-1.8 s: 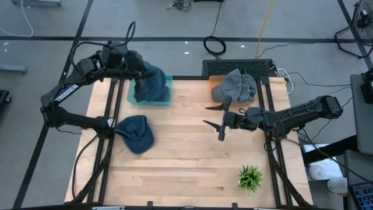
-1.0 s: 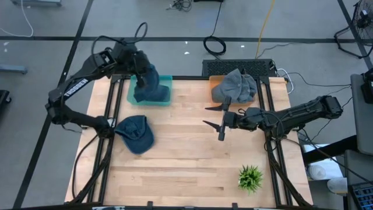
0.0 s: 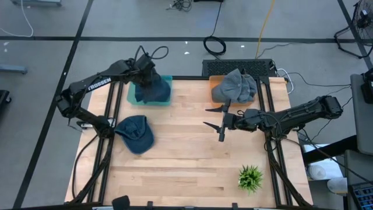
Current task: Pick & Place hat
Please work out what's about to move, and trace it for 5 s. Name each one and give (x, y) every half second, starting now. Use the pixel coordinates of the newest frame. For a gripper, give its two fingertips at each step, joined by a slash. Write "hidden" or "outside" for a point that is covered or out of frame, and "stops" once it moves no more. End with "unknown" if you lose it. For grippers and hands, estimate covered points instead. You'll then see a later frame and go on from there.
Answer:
robot's left gripper: (148, 83)/(149, 84) (144, 85)/(144, 86) (140, 74)/(146, 80) (152, 80)/(158, 89) (147, 87)/(152, 94) (147, 88)/(152, 94) (143, 83)/(150, 91) (139, 93)/(144, 107) (136, 111)/(138, 124) (130, 133)/(128, 147) (123, 145)/(119, 160)

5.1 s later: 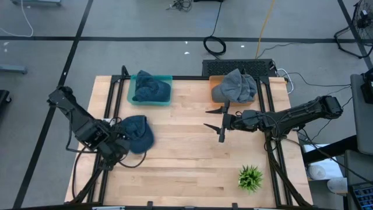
blue baseball cap: (136, 134) (136, 134) (136, 134) (136, 133) (137, 133) (136, 134) (148, 139) (165, 134) (163, 127) (165, 128) (166, 129)
robot's left gripper: (123, 145)/(118, 160) (129, 145)/(122, 158) (127, 140)/(120, 151) (131, 134)/(126, 145) (131, 138)/(128, 145) (134, 146)/(134, 146) (144, 149)/(144, 149) (160, 143)/(160, 143) (157, 136)/(157, 136) (155, 140)/(154, 140) (149, 142)/(149, 143)
robot's right gripper: (204, 123)/(206, 112) (204, 123)/(206, 113) (204, 123)/(206, 113) (204, 123)/(206, 113) (204, 123)/(206, 113) (204, 123)/(206, 113) (203, 123)/(206, 113) (203, 130)/(204, 118) stops

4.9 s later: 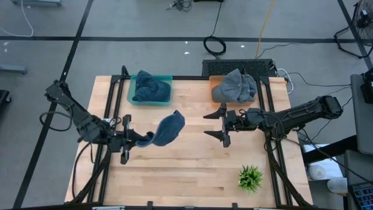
blue baseball cap: (165, 130) (168, 126) (172, 122) (176, 119) (185, 114) (193, 109) (200, 107) (202, 115) (204, 123) (207, 139) (200, 154)
robot's left gripper: (149, 142)/(149, 142) (149, 144)/(149, 144) (153, 137)/(153, 138) (161, 133)/(161, 133) (164, 125)/(164, 125) (176, 122)/(176, 122) (190, 122)/(190, 123) (191, 127)/(192, 129) (189, 136)/(190, 149) (180, 149)/(175, 165) (178, 136)/(172, 151)
robot's right gripper: (204, 131)/(203, 117) (201, 135)/(199, 122) (194, 137)/(192, 124) (195, 130)/(194, 118) (195, 131)/(194, 119) (196, 129)/(195, 116) (196, 128)/(196, 116) (195, 130)/(195, 130) (201, 137)/(201, 137) (211, 154)/(211, 154) (211, 168)/(211, 168)

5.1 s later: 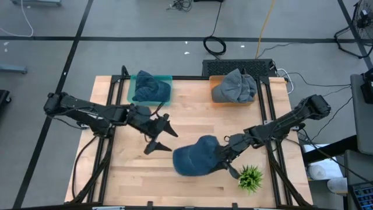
blue baseball cap: (198, 156) (191, 171) (189, 162) (189, 163) (188, 163) (184, 162) (182, 154) (184, 135) (185, 117) (194, 118) (200, 120)
robot's left gripper: (178, 137)/(172, 151) (177, 138)/(169, 149) (170, 147)/(161, 152) (172, 154)/(165, 156) (165, 159)/(161, 159) (159, 161)/(159, 161) (152, 156)/(151, 156) (149, 142)/(149, 142) (164, 126)/(164, 126) (174, 125)/(174, 125) (182, 126)/(182, 126)
robot's right gripper: (208, 171)/(208, 171) (206, 183)/(206, 183) (204, 175)/(204, 175) (204, 176)/(204, 176) (203, 174)/(203, 174) (203, 173)/(202, 172) (204, 175)/(201, 169) (193, 161)/(190, 145) (201, 136)/(198, 123) (202, 130)/(199, 118) (204, 132)/(202, 124)

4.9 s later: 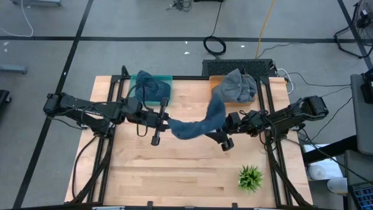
blue baseball cap: (201, 120) (197, 119) (193, 119) (189, 121) (184, 124) (182, 130) (183, 131) (183, 131) (183, 131) (178, 130) (161, 127)
robot's left gripper: (182, 126)/(182, 126) (182, 127)/(182, 128) (180, 120)/(179, 128) (161, 111)/(159, 127) (157, 117)/(154, 131) (164, 120)/(162, 134) (168, 129)/(164, 142) (167, 132)/(164, 141) (166, 135)/(165, 138) (165, 135)/(165, 136) (153, 123)/(153, 124)
robot's right gripper: (205, 133)/(201, 122) (203, 130)/(203, 130) (201, 131)/(201, 130) (200, 133)/(200, 133) (198, 138)/(198, 138) (199, 141)/(199, 141) (199, 143)/(199, 143) (199, 143)/(199, 143) (199, 143)/(199, 143) (200, 146)/(199, 143) (206, 143)/(205, 135)

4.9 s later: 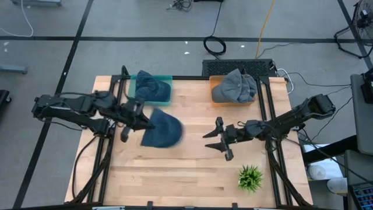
blue baseball cap: (162, 130) (156, 117) (152, 105) (153, 94) (153, 86) stops
robot's left gripper: (156, 126)/(156, 127) (151, 115)/(151, 116) (153, 101)/(153, 102) (155, 87)/(155, 88) (152, 75)/(153, 76) (155, 69)/(155, 70) (156, 69)/(157, 70) (157, 76)/(157, 77) (146, 77)/(147, 77) (141, 78)/(144, 81) (142, 68)/(151, 78)
robot's right gripper: (204, 145)/(202, 138) (211, 138)/(210, 129) (209, 129)/(209, 121) (205, 129)/(206, 117) stops

